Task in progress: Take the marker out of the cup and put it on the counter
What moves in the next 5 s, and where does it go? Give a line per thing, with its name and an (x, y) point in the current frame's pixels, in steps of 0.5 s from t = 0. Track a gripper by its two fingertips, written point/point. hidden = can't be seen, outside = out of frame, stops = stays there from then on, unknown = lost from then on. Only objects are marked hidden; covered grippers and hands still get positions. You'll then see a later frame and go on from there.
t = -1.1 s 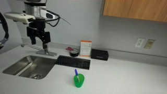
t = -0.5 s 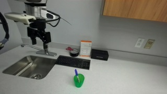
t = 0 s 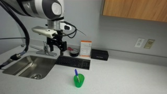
marker with blue cap: (78, 76) (78, 76) (78, 76) (78, 76) (78, 76) (78, 76) (79, 77) (79, 77) (80, 71) (81, 64) (81, 64)
green plastic cup: (79, 80) (79, 80) (79, 80) (79, 80) (79, 80) (78, 80) (77, 80) (75, 80) stops
gripper: (62, 55)/(52, 51) (69, 61)/(60, 57) (70, 62)/(61, 57) (78, 69)/(69, 64) (80, 73)/(72, 68) (80, 75)/(74, 71) (79, 73)/(77, 72) (82, 73)/(81, 72) (84, 66)/(83, 65) (85, 59)/(83, 58) (85, 59)/(83, 58)

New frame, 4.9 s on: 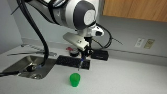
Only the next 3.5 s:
marker with blue cap: (81, 64) (84, 65) (92, 67) (93, 70) (95, 74) (97, 77) (99, 79) (99, 79)
gripper: (85, 59)/(83, 58) (87, 59)/(85, 58) (97, 62)/(96, 61) (100, 67)/(99, 66) (99, 71)/(98, 71) (101, 70)/(97, 68) (105, 67)/(97, 63) (105, 67)/(98, 63)

